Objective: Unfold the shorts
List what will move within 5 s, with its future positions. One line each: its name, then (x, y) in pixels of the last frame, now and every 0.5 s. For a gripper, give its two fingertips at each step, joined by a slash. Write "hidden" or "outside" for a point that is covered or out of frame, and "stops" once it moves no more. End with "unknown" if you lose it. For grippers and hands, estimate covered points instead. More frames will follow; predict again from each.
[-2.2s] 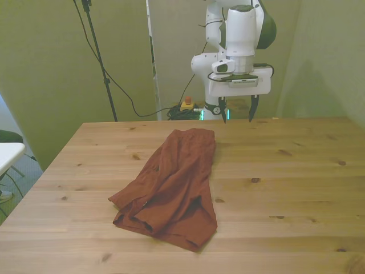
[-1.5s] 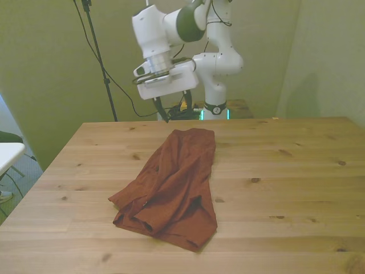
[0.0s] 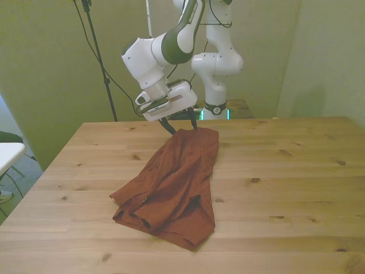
rust-red shorts: (174, 190) (174, 190) (175, 190) (175, 190) (176, 189) (176, 187) (177, 186) (179, 185) (182, 185) (185, 185) (189, 185)
gripper: (176, 134)/(195, 128) (179, 136)/(197, 130) (182, 135)/(193, 131) (185, 134)/(189, 132) (187, 132)/(187, 132) (191, 120)/(191, 120) (200, 118)/(200, 118) (220, 120)/(220, 120) (242, 126)/(242, 126) (254, 130)/(254, 130) (260, 137)/(262, 137)

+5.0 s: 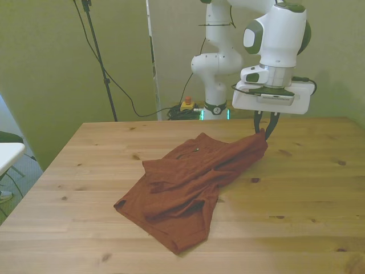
gripper: (260, 137)/(262, 137) (262, 134)/(278, 135) (222, 130)/(248, 136) (158, 151)/(174, 159) (151, 159)/(165, 168) (145, 159)/(158, 166) (149, 163)/(162, 168) (153, 164)/(160, 167) (155, 166)/(156, 166) (157, 164)/(157, 164) (183, 164)/(183, 164)

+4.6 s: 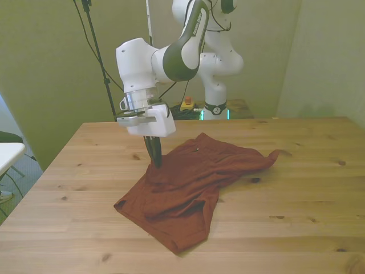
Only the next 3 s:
rust-red shorts: (190, 186) (191, 186) (196, 189) (204, 193) (212, 197) (216, 200) (219, 202)
gripper: (158, 164)/(158, 164) (194, 166)/(194, 166) (220, 184)/(220, 184) (258, 204)/(258, 204) (288, 216)/(288, 216) (300, 224)/(300, 224) (299, 223)/(318, 220)

